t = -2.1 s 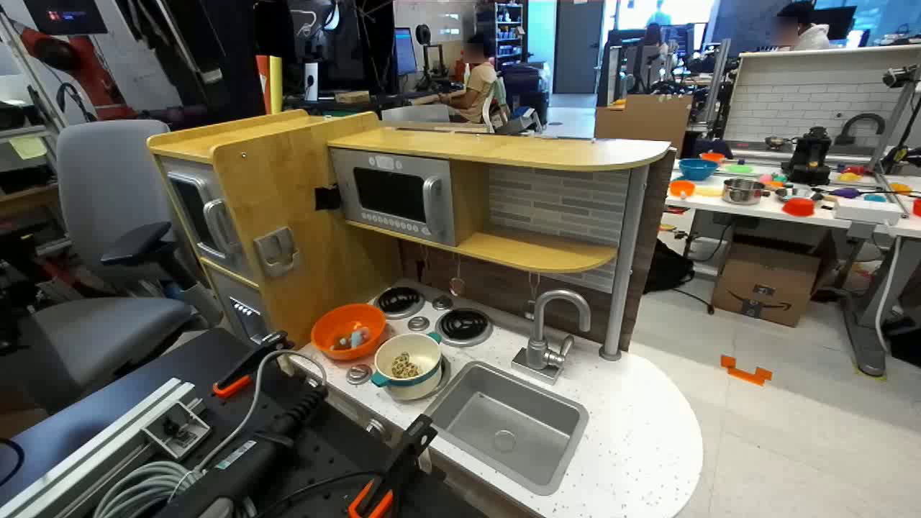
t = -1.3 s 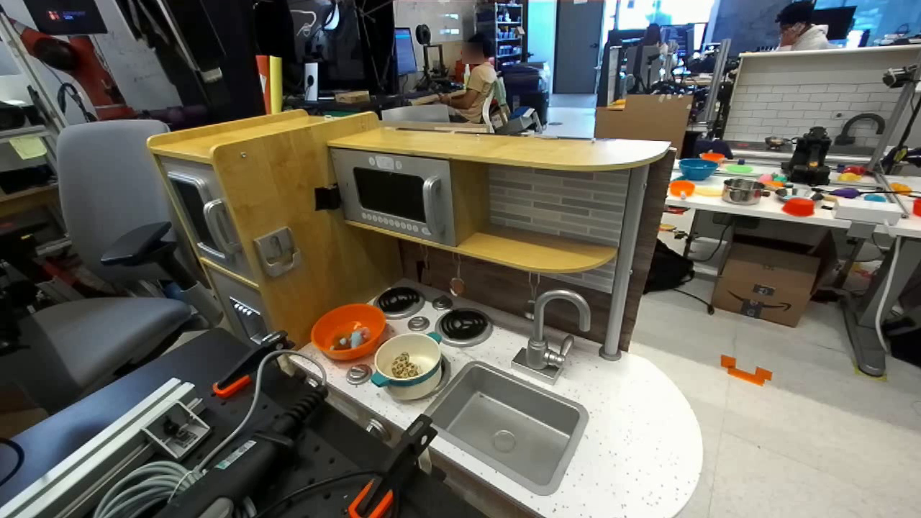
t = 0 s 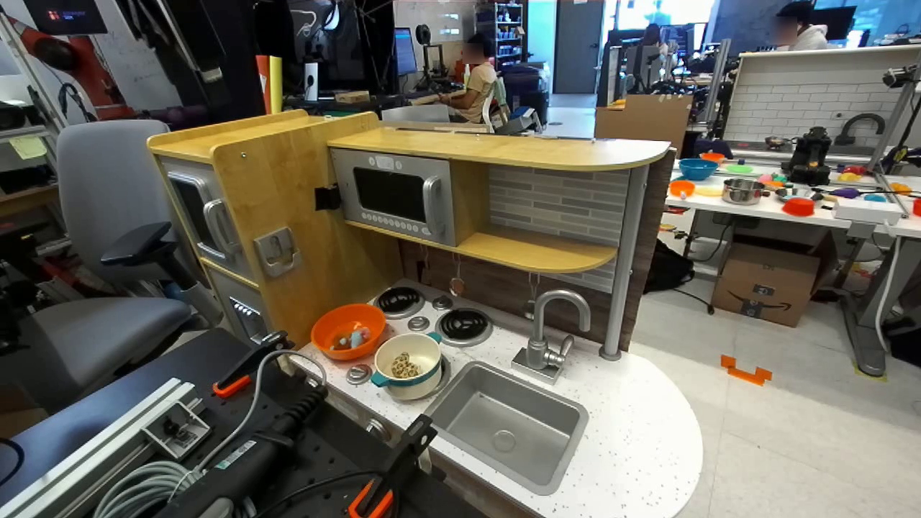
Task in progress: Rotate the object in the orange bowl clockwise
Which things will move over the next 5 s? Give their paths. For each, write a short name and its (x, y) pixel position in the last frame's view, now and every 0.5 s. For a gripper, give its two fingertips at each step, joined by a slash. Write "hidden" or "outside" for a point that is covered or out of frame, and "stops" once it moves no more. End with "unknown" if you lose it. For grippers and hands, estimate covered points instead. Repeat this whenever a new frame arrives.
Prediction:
gripper: (221, 102)/(184, 83) (221, 102)/(184, 83) (221, 102)/(184, 83) (224, 103)/(187, 85) (271, 148)/(234, 129) (307, 225)/(273, 205) (333, 268)/(303, 247) (347, 305)/(317, 285) (349, 319)/(321, 299) (357, 331)/(330, 312) (357, 341)/(330, 323)

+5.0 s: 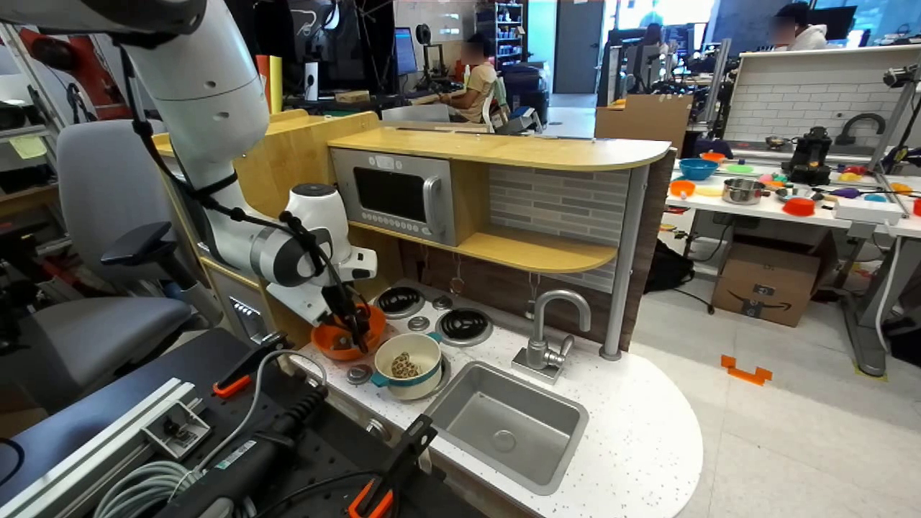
gripper: (357, 341)/(330, 323) (357, 341)/(341, 331) (356, 333)/(352, 330) (358, 325)/(353, 324) (352, 327)/(348, 328) (349, 325)/(344, 327) (336, 321)/(332, 324) (337, 334)/(334, 338) (342, 342)/(341, 345) (347, 333)/(342, 349) (353, 313)/(332, 339)

